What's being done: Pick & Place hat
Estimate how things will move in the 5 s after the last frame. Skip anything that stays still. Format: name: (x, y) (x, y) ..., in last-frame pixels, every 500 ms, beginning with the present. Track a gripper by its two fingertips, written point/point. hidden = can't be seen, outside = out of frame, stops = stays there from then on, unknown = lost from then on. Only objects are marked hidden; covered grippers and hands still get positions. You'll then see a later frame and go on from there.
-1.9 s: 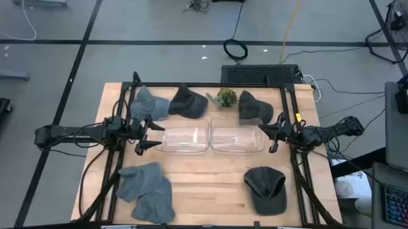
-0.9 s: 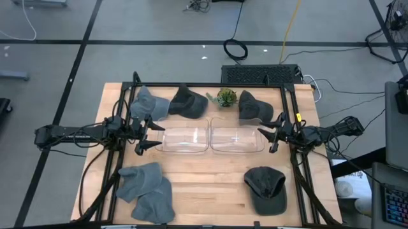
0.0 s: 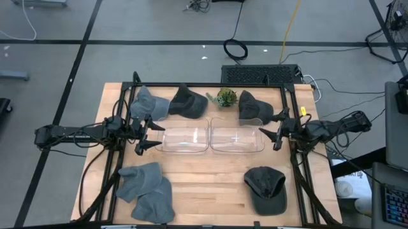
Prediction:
robot's right gripper: (258, 128)/(261, 117) (257, 115)/(263, 104) (254, 107)/(261, 95) (242, 126)/(247, 119) (244, 145)/(250, 147) (242, 159)/(251, 158) (234, 176)/(245, 173) (247, 203)/(259, 198) (256, 214)/(269, 210) (247, 213)/(259, 209) (250, 208)/(261, 204)

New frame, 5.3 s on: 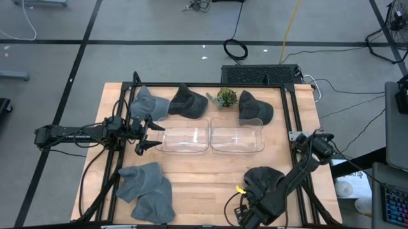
dark baseball cap: (266, 190) (265, 190) (265, 191) (262, 186) (257, 177) (251, 165) (237, 142) (228, 123) (221, 105) (206, 96) (198, 90)
robot's left gripper: (166, 131)/(162, 143) (166, 131)/(162, 143) (166, 131)/(162, 143) (166, 131)/(162, 143) (166, 131)/(162, 143) (166, 131)/(162, 143) (166, 131)/(162, 143) (166, 131)/(162, 143) (165, 130)/(162, 142) (163, 125)/(158, 134) (161, 121)/(155, 130)
robot's right gripper: (249, 212)/(261, 208) (251, 209)/(262, 205) (255, 210)/(256, 209) (260, 207)/(260, 207) (264, 192)/(264, 192) (264, 182)/(264, 182) (253, 165)/(253, 165) (243, 149)/(243, 149) (232, 133)/(232, 133) (220, 128)/(220, 128) (213, 124)/(213, 124)

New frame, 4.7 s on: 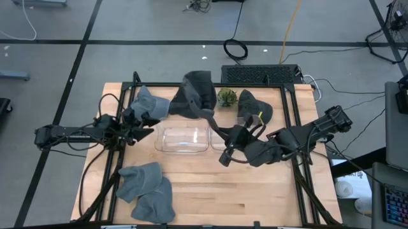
dark baseball cap: (200, 94) (196, 87) (190, 92) (185, 96) (186, 99) (188, 102) (194, 99) (201, 96) (207, 93) (207, 105) (207, 113)
robot's left gripper: (161, 122)/(155, 131) (160, 118)/(153, 127) (166, 108)/(160, 120) (179, 104)/(170, 116) (198, 109)/(187, 119) (201, 117)/(189, 124) (193, 115)/(191, 116) (190, 116)/(190, 116) (187, 113)/(186, 114) (187, 123)/(187, 124) (187, 124)/(186, 125)
robot's right gripper: (215, 128)/(215, 128) (212, 123)/(212, 123) (205, 128)/(205, 128) (204, 130)/(204, 130) (205, 130)/(205, 130) (206, 131)/(206, 131) (208, 129)/(208, 129) (208, 134)/(210, 128) (236, 136)/(242, 122) (254, 121)/(257, 110) (244, 119)/(247, 109)

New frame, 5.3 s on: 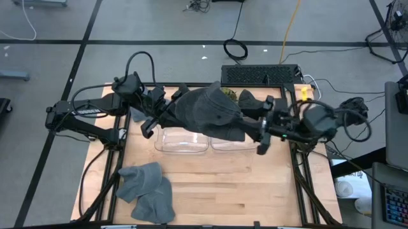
dark baseball cap: (207, 113) (212, 114) (213, 114) (233, 117) (250, 109) (265, 95) (262, 102) (261, 107) (256, 117) (253, 124) (252, 130)
robot's left gripper: (187, 125)/(186, 125) (188, 126)/(188, 127) (188, 126)/(188, 127) (192, 116)/(186, 124) stops
robot's right gripper: (235, 121)/(237, 110) (230, 120)/(230, 117) (232, 117)/(232, 117) (246, 111)/(246, 111) (258, 97)/(258, 97) (265, 82)/(265, 82) (259, 90)/(259, 90) (258, 96)/(258, 96) (252, 107)/(252, 107) (248, 115)/(248, 115) (250, 118)/(250, 118)

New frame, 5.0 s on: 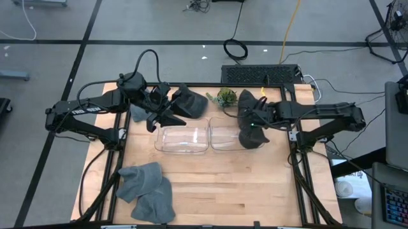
robot's left gripper: (192, 117)/(186, 124) (192, 117)/(186, 124) (190, 122)/(183, 129) (194, 111)/(190, 118) stops
robot's right gripper: (250, 118)/(250, 118) (254, 119)/(255, 119) (252, 124)/(258, 120) (258, 117)/(263, 112) (262, 106)/(269, 105) (271, 99)/(281, 99) (268, 110)/(277, 112) (268, 112)/(276, 117) (264, 111)/(271, 116) (263, 107)/(268, 111) (265, 110)/(266, 112)

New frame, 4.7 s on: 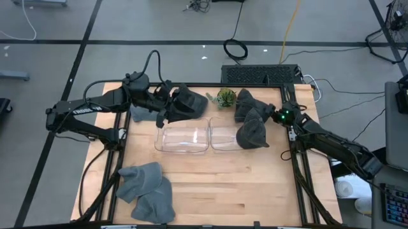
dark baseball cap: (251, 108) (249, 107) (250, 105) (254, 95) (262, 74) (270, 49) (273, 29) (259, 27) (222, 34) (205, 37) (189, 44)
robot's left gripper: (195, 111)/(192, 117) (195, 111)/(192, 117) (195, 111)/(192, 117) (195, 111)/(192, 117) (195, 102)/(194, 108) (195, 97)/(194, 102) (196, 94)/(194, 99) (195, 89)/(193, 94) (194, 84)/(191, 91) (190, 72)/(188, 79) (187, 68)/(184, 75)
robot's right gripper: (263, 109)/(268, 112) (265, 110)/(265, 110) (263, 105)/(263, 105) (268, 93)/(268, 93) (278, 78)/(278, 78) (289, 60)/(289, 60) (295, 46)/(295, 46) (279, 50)/(279, 50) (248, 56)/(248, 56) (233, 61)/(233, 61) (220, 65)/(220, 65)

